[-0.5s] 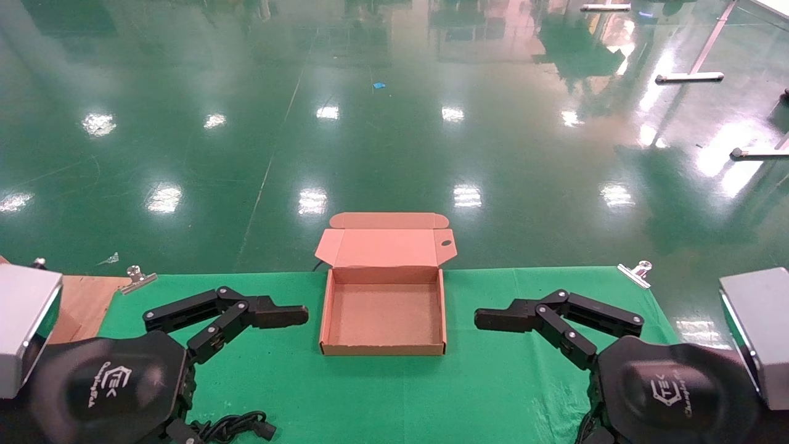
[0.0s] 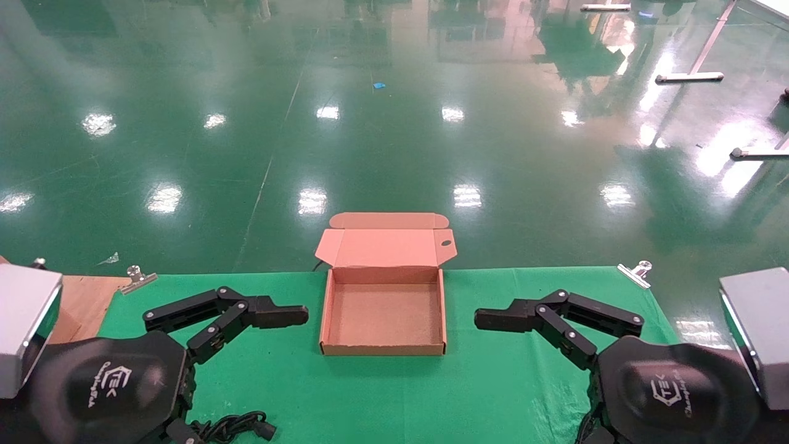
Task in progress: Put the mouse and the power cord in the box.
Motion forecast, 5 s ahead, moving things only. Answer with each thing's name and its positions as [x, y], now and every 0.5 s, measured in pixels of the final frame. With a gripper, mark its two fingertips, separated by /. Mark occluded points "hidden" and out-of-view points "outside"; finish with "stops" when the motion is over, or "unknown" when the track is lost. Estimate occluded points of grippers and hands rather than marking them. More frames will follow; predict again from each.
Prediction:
black bundled power cord: [218, 430] [218, 430] [218, 430] [218, 430] [218, 430] [218, 430] [218, 430] [218, 430] [219, 420] [226, 369] [268, 276]
black wired mouse: hidden hidden [660, 425] [660, 425] [660, 425] [660, 425] [660, 425] [660, 426] [652, 423] [598, 387] [489, 303]
robot's left gripper: [292, 442]/[295, 329] outside/[314, 370] outside/[271, 384] outside/[216, 394] outside/[211, 410] outside/[216, 403] outside/[214, 407] outside/[214, 417] [210, 443]/[213, 426] [219, 377]/[220, 370] [267, 288]/[269, 282]
robot's right gripper: outside/[483, 351] outside/[483, 393] outside/[540, 413] outside/[567, 410] outside/[560, 425] outside/[557, 432] outside/[559, 436] outside outside [540, 384]/[538, 379] [478, 300]/[476, 296]

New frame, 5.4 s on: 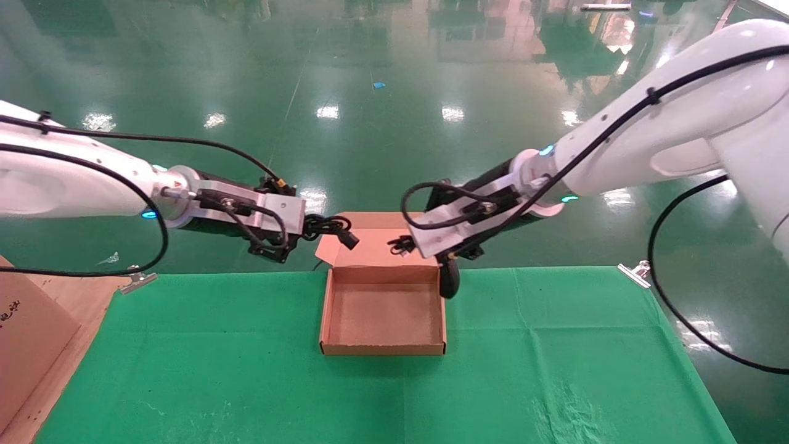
black bundled power cord: [306, 228] [308, 246] [353, 262] [374, 260] [383, 287] [383, 311] [382, 317] stops
black wired mouse: [448, 275] [458, 253] [435, 265] [449, 256] [461, 284] [434, 299] [415, 281] [414, 289] stops
robot's left gripper: [296, 243]/[297, 238] [303, 247]/[304, 242] [344, 265]/[345, 260] [371, 263]/[372, 258] [372, 268]/[373, 254] [344, 265]/[342, 235] [278, 269]/[270, 229] [268, 271]/[258, 230] [268, 271]/[259, 230] [292, 270]/[276, 228] [317, 265]/[294, 221]
robot's right gripper: [435, 257]/[432, 253] [431, 230]/[429, 226] [434, 237]/[433, 233] [435, 256]/[433, 252] [427, 268]/[425, 263] [410, 268]/[408, 264] [381, 262]/[379, 258] [379, 283]/[377, 279] [381, 287]/[378, 279] [375, 322]/[369, 296] [365, 362]/[370, 311]

